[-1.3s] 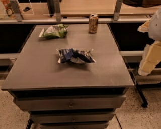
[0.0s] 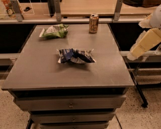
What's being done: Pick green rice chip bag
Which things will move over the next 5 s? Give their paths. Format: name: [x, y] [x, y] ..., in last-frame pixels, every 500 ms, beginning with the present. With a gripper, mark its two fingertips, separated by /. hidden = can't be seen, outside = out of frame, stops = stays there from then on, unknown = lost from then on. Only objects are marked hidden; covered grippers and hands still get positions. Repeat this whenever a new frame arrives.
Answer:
robot gripper with yellow fingers: [130, 57]/[140, 24] [119, 47]/[133, 26] [109, 43]/[125, 27] [97, 45]/[114, 29] [79, 51]/[97, 36] [72, 46]/[89, 34] [70, 45]/[87, 33] [66, 42]/[81, 30] [63, 41]/[77, 29] [60, 42]/[72, 30] [58, 42]/[68, 30]

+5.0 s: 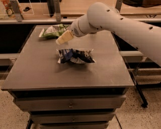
green rice chip bag: [54, 31] [54, 31] [54, 31] [54, 31] [54, 31] [54, 31] [53, 32] [51, 33] [51, 31] [52, 29] [54, 26]
robot gripper with yellow fingers: [58, 42]/[68, 30] [59, 40]/[68, 29] [59, 39]/[68, 28] [59, 37]/[67, 27] [57, 38]/[64, 27] [55, 38]/[61, 27] [53, 38]/[59, 26] [54, 34]/[56, 28] [55, 29]/[57, 26] [58, 26]/[59, 23] [61, 25]/[62, 22]

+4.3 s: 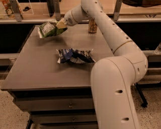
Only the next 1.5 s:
green rice chip bag: [52, 29] [53, 27] [55, 25] [57, 23]
robot gripper with yellow fingers: [57, 26]/[58, 23] [60, 25]/[61, 22] [63, 24]/[64, 21] [64, 24]/[66, 20]

